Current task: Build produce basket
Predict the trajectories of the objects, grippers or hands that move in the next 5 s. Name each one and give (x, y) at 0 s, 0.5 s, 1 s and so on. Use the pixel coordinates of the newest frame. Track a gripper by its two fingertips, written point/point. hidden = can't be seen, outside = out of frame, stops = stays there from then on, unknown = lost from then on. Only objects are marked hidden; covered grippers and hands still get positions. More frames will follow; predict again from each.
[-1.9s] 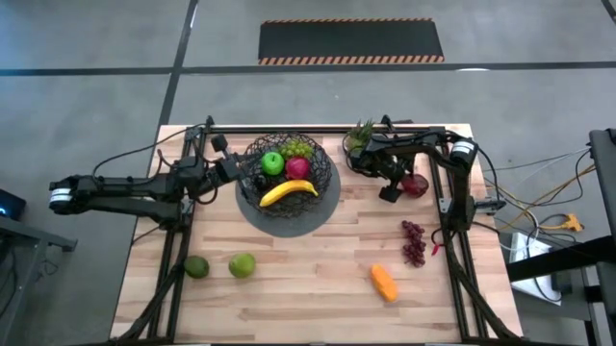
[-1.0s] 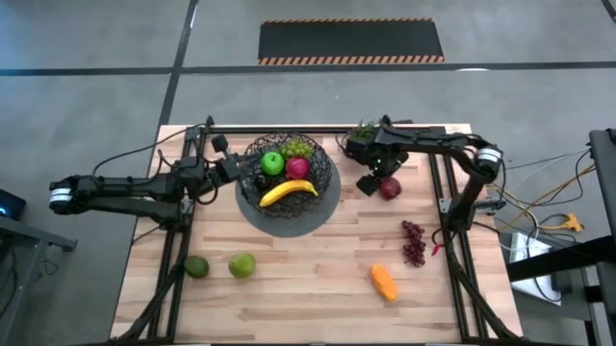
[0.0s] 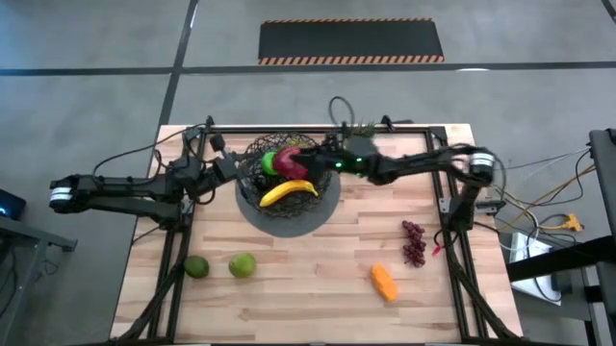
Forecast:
dark red pomegranate: (290, 162) (292, 175) (294, 188) (296, 198) stops
robot's left gripper: (262, 152)/(262, 152) (261, 152)/(261, 152) (261, 153)/(261, 153) (269, 162)/(269, 162) (276, 187)/(276, 187) (281, 177)/(281, 191) (286, 187)/(284, 203) (290, 188)/(288, 204) (291, 183)/(292, 199) (283, 180)/(283, 195) (284, 171)/(286, 187)
robot's right gripper: (292, 153)/(295, 149) (274, 161)/(282, 157) (275, 163)/(285, 153) (310, 185)/(319, 167) (334, 206)/(340, 188) (339, 212)/(343, 194) stops

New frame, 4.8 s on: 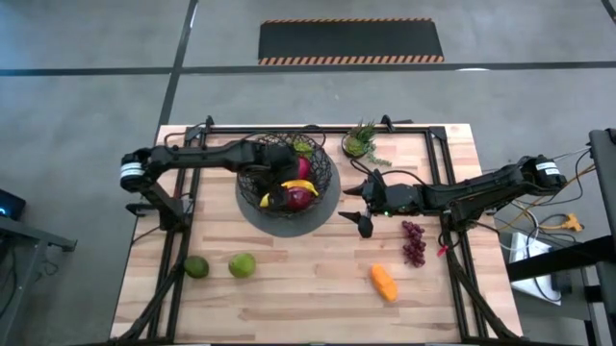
dark red pomegranate: (297, 198) (297, 198) (297, 198) (297, 198) (297, 198) (297, 198) (297, 198) (298, 197) (295, 194) (277, 189) (278, 189)
robot's left gripper: (283, 173)/(285, 189) (284, 173)/(286, 189) (286, 173)/(287, 194) (289, 180)/(289, 200) (292, 183)/(291, 203) (291, 185)/(291, 206) (292, 186)/(292, 206) (293, 188)/(293, 203) (289, 184)/(289, 199) (266, 177)/(265, 193) (273, 178)/(272, 193)

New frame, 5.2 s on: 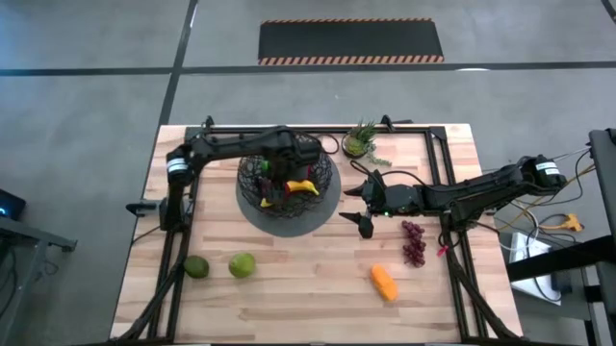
dark red pomegranate: (279, 189) (280, 190) (288, 195) (294, 199) (295, 199) (295, 199) (295, 199) (297, 198) stops
robot's left gripper: (274, 179)/(273, 194) (279, 180)/(277, 195) (282, 178)/(279, 195) (284, 172)/(281, 189) (280, 179)/(279, 188) (286, 199)/(286, 200) (289, 202)/(289, 202) (294, 193)/(294, 193) (298, 180)/(298, 181) (295, 193)/(295, 193) (297, 187)/(294, 199)

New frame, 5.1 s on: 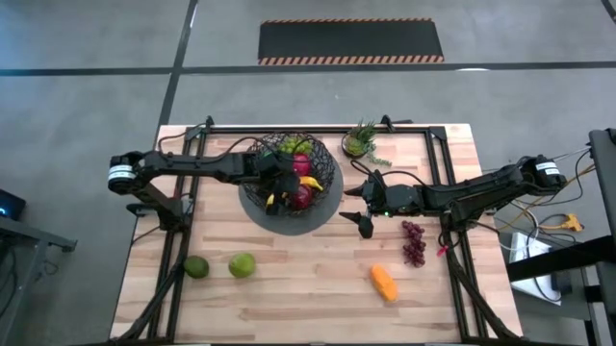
robot's left gripper: (298, 185)/(295, 200) (299, 187)/(296, 202) (301, 187)/(298, 202) (301, 188)/(298, 203) (302, 188)/(299, 203) (302, 190)/(300, 200) (304, 182)/(304, 190) (301, 186)/(300, 193) (298, 195)/(298, 195) (299, 197)/(299, 198) (299, 187)/(299, 188)

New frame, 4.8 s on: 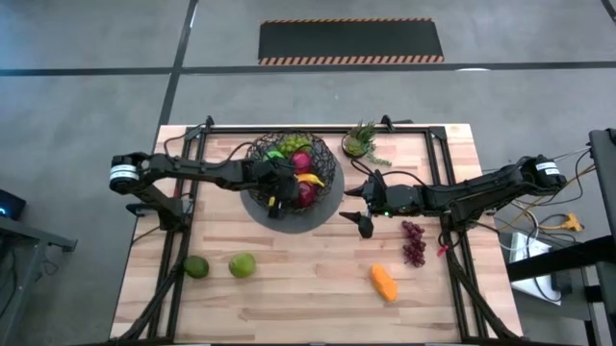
robot's left gripper: (300, 194)/(300, 195) (299, 185)/(299, 185) (299, 181)/(299, 181) (292, 171)/(292, 171) (276, 166)/(276, 166) (268, 167)/(268, 167) (264, 168)/(264, 168) (265, 200)/(265, 200) (257, 201)/(257, 202) (258, 222)/(258, 223) (252, 248)/(252, 248)
robot's right gripper: (339, 213)/(344, 194) (338, 210)/(342, 194) (336, 203)/(340, 191) (330, 199)/(333, 188) (321, 188)/(325, 177) (312, 185)/(313, 168) (306, 181)/(307, 163) (305, 183)/(303, 164) (281, 214)/(278, 194) (279, 249)/(273, 229) (308, 246)/(303, 225)

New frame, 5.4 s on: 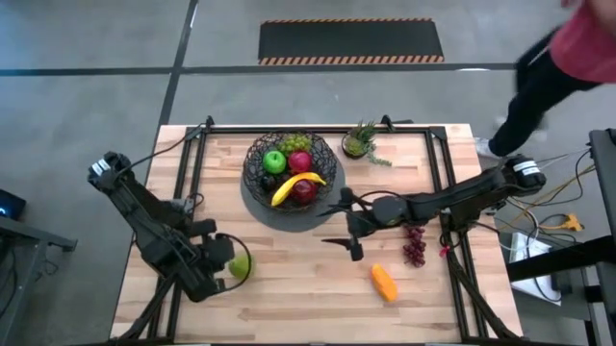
light green pear: (242, 265) (242, 265) (242, 265) (243, 265) (249, 261) (256, 257) (269, 224) (278, 183) (282, 177) stops
robot's left gripper: (229, 257)/(229, 258) (227, 253)/(231, 267) (231, 259)/(234, 275) (235, 257)/(237, 272) (235, 261)/(237, 269) (249, 260)/(249, 269) (263, 213)/(260, 222) (274, 168)/(272, 176) (280, 172)/(277, 179) (282, 167)/(279, 176) (278, 162)/(275, 173)
robot's right gripper: (322, 239)/(319, 217) (325, 239)/(321, 218) (325, 239)/(322, 218) (325, 239)/(322, 218) (325, 238)/(322, 217) (325, 238)/(322, 217) (330, 238)/(327, 217) (334, 237)/(331, 217) stops

